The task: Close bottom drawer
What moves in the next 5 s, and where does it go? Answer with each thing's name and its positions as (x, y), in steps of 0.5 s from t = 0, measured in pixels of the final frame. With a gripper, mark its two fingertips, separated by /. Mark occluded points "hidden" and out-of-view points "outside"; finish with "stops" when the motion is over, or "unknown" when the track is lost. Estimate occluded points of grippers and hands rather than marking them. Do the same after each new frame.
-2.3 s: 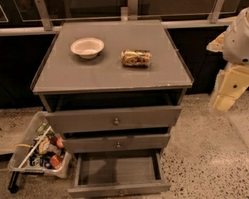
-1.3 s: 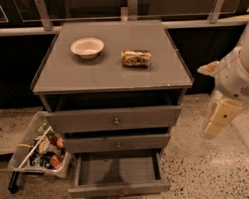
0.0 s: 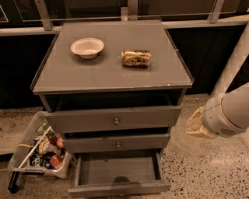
robot gripper with yellow fingers: (187, 123)/(186, 132) (170, 139)/(170, 144) (157, 153)/(158, 157) (153, 160)/(153, 164) (152, 164)/(152, 167) (151, 167)/(151, 171) (149, 175)/(149, 178) (147, 181)/(147, 184) (146, 182)/(146, 185) (145, 183)/(145, 187) (146, 187)/(146, 190)

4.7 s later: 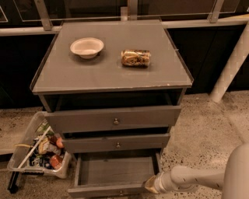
gray wooden drawer with knob: (119, 173) (119, 173) (119, 173) (119, 173) (119, 173) (119, 172) (119, 169) (118, 165) (118, 162) stops
robot gripper with yellow fingers: (145, 184)/(145, 187) (145, 188)/(145, 192) (144, 193)/(144, 197) (143, 195)/(143, 197) (143, 195)/(143, 197) (142, 192)/(143, 197) (141, 183)/(144, 197) (139, 180)/(141, 189) (138, 176)/(138, 179) stops

